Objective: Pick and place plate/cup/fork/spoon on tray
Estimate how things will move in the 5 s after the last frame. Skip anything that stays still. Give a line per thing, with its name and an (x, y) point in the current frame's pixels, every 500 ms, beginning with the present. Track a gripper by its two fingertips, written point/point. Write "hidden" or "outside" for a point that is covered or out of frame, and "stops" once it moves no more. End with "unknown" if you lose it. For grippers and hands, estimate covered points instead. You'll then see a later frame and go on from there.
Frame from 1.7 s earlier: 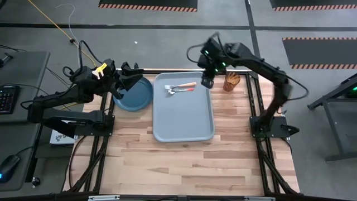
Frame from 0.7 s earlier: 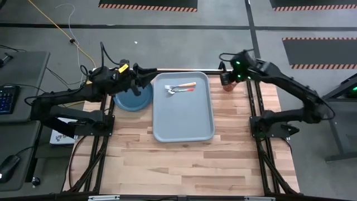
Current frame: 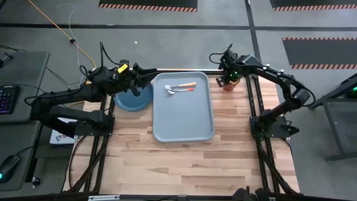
brown wooden cup: (231, 82) (231, 82) (207, 88) (182, 112) hidden hidden hidden (167, 127) stops
robot's left gripper: (157, 70)/(157, 73) (157, 70)/(157, 73) (157, 69)/(157, 72) (150, 58)/(150, 61) (156, 81)/(153, 85) (141, 93)/(134, 97) (139, 93)/(132, 97) (142, 94)/(136, 98) (159, 88)/(158, 91) (137, 107)/(141, 108) (139, 107)/(143, 110)
robot's right gripper: (224, 82)/(230, 79) (225, 85)/(227, 84) (211, 84)/(211, 84) (186, 122)/(186, 122) (172, 133)/(172, 133) (166, 135)/(166, 135) (162, 137)/(164, 132) (181, 127)/(183, 119) (212, 118)/(217, 112) (221, 120)/(224, 116) (222, 120)/(224, 116)

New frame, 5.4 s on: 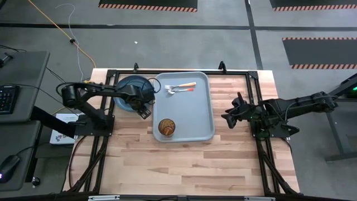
blue plate: (133, 93) (141, 85) (161, 82) (185, 88) (185, 90) (182, 92) (182, 91) (182, 91) (182, 94) (182, 100) (181, 105)
robot's left gripper: (137, 107)/(141, 111) (139, 103)/(140, 103) (158, 85)/(158, 85) (185, 95)/(185, 95) (182, 97)/(182, 97) (179, 98)/(179, 98) (178, 98)/(178, 98) (179, 97)/(179, 97) (179, 102)/(179, 102) (178, 108)/(178, 108) (179, 110)/(179, 113)

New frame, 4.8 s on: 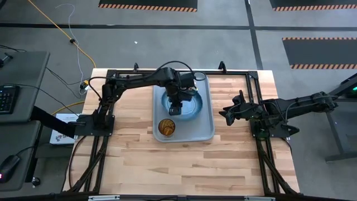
robot's left gripper: (179, 109)/(179, 111) (179, 109)/(179, 113) (176, 95)/(177, 98) (181, 78)/(183, 81) (168, 80)/(169, 83) (168, 77)/(168, 79) (169, 77)/(168, 79) (169, 76)/(168, 78) (169, 76)/(168, 78) (164, 71)/(163, 73) (159, 76)/(159, 76)
robot's right gripper: (219, 112)/(223, 109) (219, 112)/(223, 109) (217, 109)/(220, 107) (209, 108)/(212, 105) (207, 104)/(210, 101) (200, 90)/(201, 90) (193, 84)/(193, 84) (195, 87)/(195, 87) (194, 84)/(194, 84) (192, 76)/(192, 76) (202, 76)/(202, 76)

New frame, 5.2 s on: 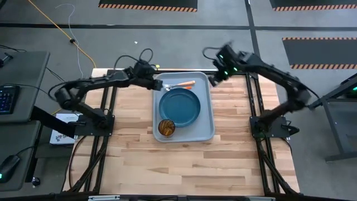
robot's left gripper: (162, 87)/(162, 87) (164, 87)/(164, 87) (165, 89)/(165, 89) (163, 88)/(163, 88) (164, 82)/(164, 82) (162, 84)/(162, 84) (165, 95)/(165, 95) (166, 92)/(166, 92) (165, 86)/(165, 86) (165, 84)/(165, 84) (168, 86)/(168, 86)
robot's right gripper: (212, 80)/(212, 80) (221, 92)/(221, 92) (219, 95)/(219, 95) (219, 95)/(219, 95) (219, 95)/(219, 95) (219, 94)/(219, 94) (218, 94)/(218, 94) stops

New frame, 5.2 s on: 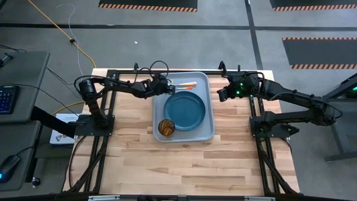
robot's left gripper: (168, 86)/(168, 86) (167, 86)/(167, 86) (167, 89)/(167, 89) (167, 92)/(167, 92) (165, 75)/(165, 75) (158, 79)/(158, 79) (167, 107)/(167, 107) (154, 108)/(154, 108) (142, 109)/(142, 109) (136, 110)/(136, 110) (135, 117)/(135, 117)
robot's right gripper: (217, 92)/(217, 92) (217, 92)/(217, 92) (217, 91)/(217, 91) (217, 92)/(217, 92) (213, 88)/(213, 88) (207, 89)/(207, 89) stops

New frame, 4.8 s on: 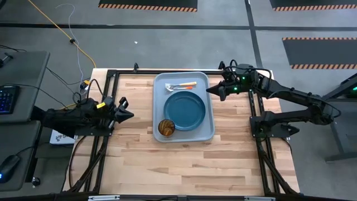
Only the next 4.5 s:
robot's left gripper: (134, 116)/(134, 116) (137, 118)/(137, 118) (140, 121)/(140, 121) stops
robot's right gripper: (206, 90)/(206, 90) (210, 89)/(210, 89) (213, 87)/(213, 87) (219, 104)/(219, 104) (235, 104)/(235, 104) (228, 110)/(228, 110) (224, 112)/(224, 112) (223, 115)/(223, 115) stops

